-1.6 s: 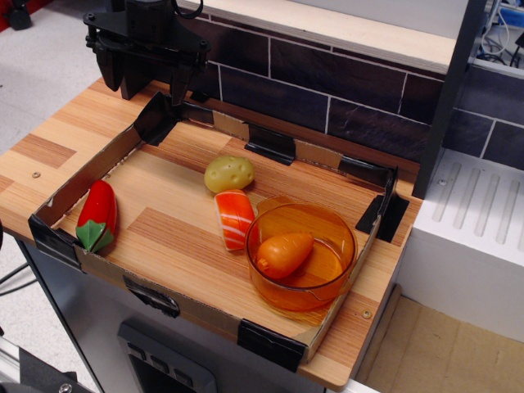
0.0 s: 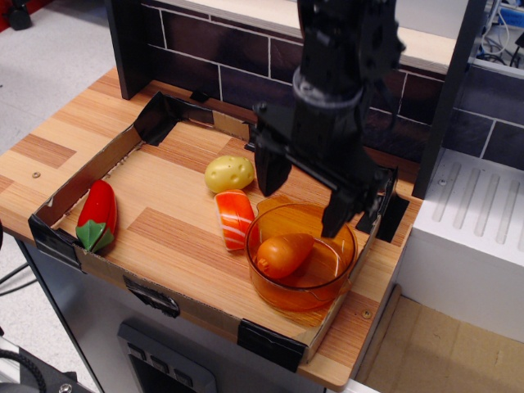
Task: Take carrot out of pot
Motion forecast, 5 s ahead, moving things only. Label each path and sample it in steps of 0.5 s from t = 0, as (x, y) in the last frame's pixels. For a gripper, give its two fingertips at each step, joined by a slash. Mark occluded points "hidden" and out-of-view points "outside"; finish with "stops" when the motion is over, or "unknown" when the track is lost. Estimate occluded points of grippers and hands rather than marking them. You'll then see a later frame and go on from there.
orange toy carrot: (284, 254) (283, 255) (282, 257) (279, 249) (276, 235) (257, 209) (178, 137) (143, 153) (144, 155) (146, 158) (147, 160)
black robot gripper: (268, 195)/(328, 237) (264, 217)/(322, 259) (261, 240)/(315, 280) (260, 239)/(310, 277) (261, 224)/(306, 256) (245, 199)/(286, 224) (161, 136)/(206, 151) (128, 150)/(167, 165) (121, 143)/(167, 158) (114, 136)/(168, 152) (106, 129)/(168, 145)

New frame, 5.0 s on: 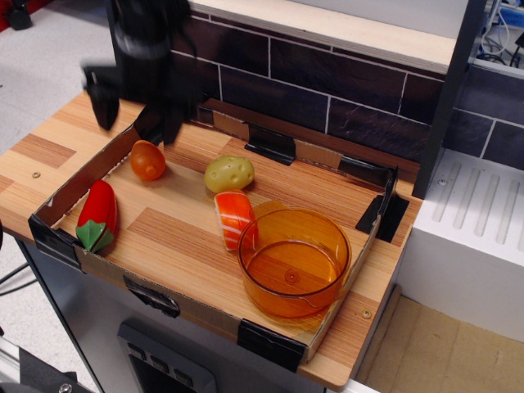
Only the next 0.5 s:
black robot gripper: (106, 129)/(168, 145) (83, 52)/(153, 64)

